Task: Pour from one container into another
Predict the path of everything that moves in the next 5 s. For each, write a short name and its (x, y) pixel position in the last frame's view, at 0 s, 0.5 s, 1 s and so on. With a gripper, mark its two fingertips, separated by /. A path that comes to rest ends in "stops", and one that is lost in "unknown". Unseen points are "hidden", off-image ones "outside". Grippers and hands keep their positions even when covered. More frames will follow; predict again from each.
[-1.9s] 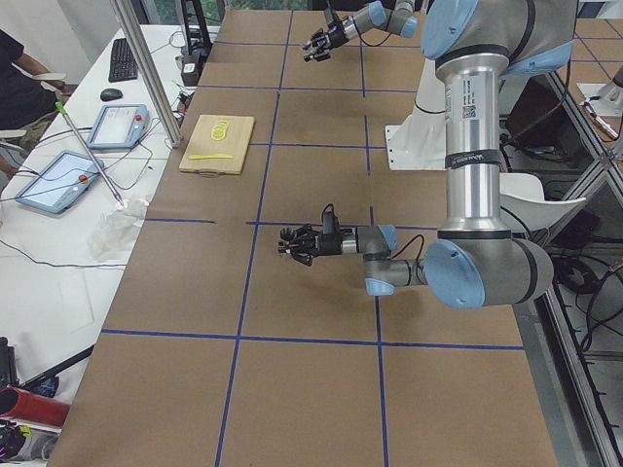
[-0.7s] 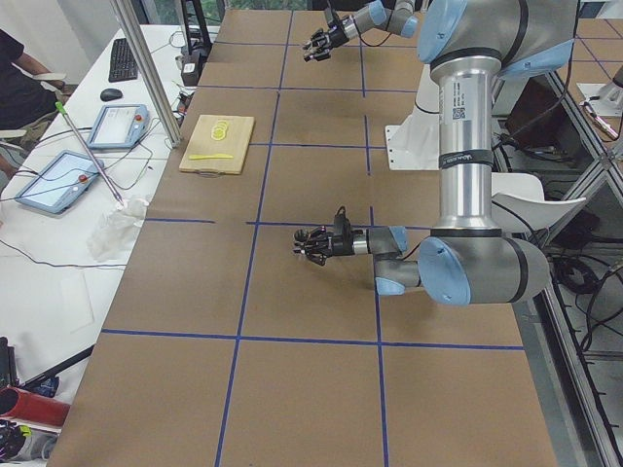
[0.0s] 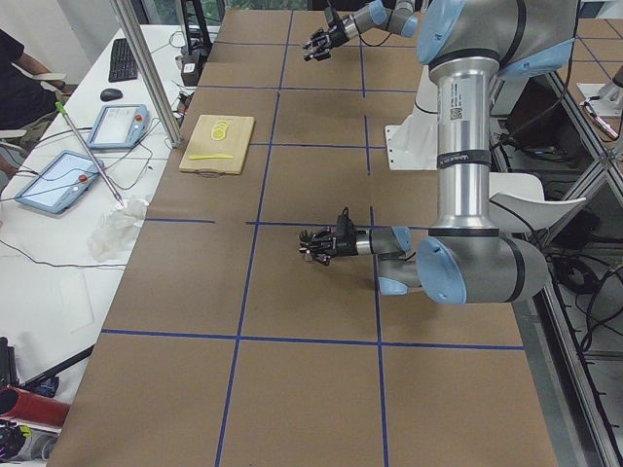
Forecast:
robot's left gripper: (300, 250)/(300, 245) (301, 251)/(302, 245) (303, 257)/(306, 238) (310, 257)/(315, 235) (313, 260)/(318, 238) (323, 263)/(328, 239) (325, 276)/(331, 251) (324, 305)/(329, 276) (323, 326)/(326, 296) (296, 315)/(302, 287) (247, 297)/(258, 273)

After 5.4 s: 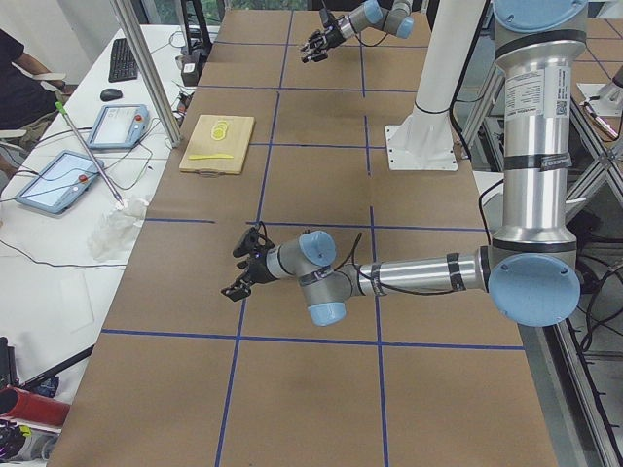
small clear glass: (305, 54) (304, 62) (303, 71) (304, 77) (308, 80) (311, 82) stops
robot's left gripper: (224, 292)/(238, 268) (226, 285)/(241, 260) (227, 282)/(241, 256) (226, 279)/(241, 253) stops
robot's right gripper: (302, 63)/(300, 55) (299, 75)/(298, 67) (297, 83)/(297, 76) (302, 85)/(302, 79) (309, 89)/(308, 83) (310, 90)/(309, 84) (311, 91)/(310, 85) (311, 92)/(310, 86) (312, 93)/(311, 86) (313, 94)/(312, 86) (317, 93)/(314, 81)

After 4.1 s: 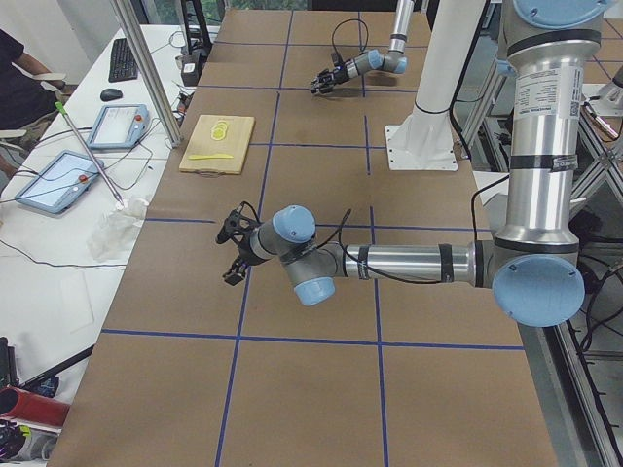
robot's left gripper: (226, 277)/(240, 250) (226, 276)/(240, 250) (226, 275)/(240, 248) (226, 275)/(240, 248) (227, 276)/(241, 249) (229, 280)/(242, 253) (232, 285)/(245, 258) (238, 301)/(251, 273) (252, 328)/(263, 296) (269, 333)/(282, 301) (275, 338)/(290, 307)
robot's right gripper: (312, 93)/(311, 86) (314, 94)/(312, 85) (317, 92)/(315, 80) (324, 87)/(321, 77) (331, 78)/(328, 68) (330, 68)/(327, 59) (311, 49)/(309, 40) (295, 25)/(291, 14) (298, 12)/(294, 4) (303, 14)/(299, 7) (307, 16)/(303, 8)

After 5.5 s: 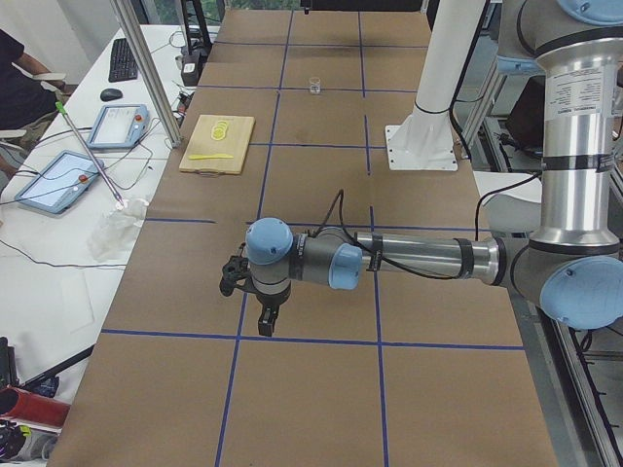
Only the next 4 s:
robot's left gripper: (271, 330)/(280, 297) (271, 328)/(278, 295) (270, 326)/(278, 293) (272, 327)/(280, 294) (273, 326)/(281, 293) (267, 318)/(276, 285) (266, 316)/(275, 283) (267, 314)/(277, 281) (260, 313)/(271, 280)
robot's right gripper: (308, 16)/(304, 9) (307, 16)/(303, 8) (303, 15)/(299, 7) (305, 12)/(302, 4) (307, 9)/(303, 1) (309, 6)/outside (316, 3)/outside (314, 7)/outside (316, 12)/(313, 4)

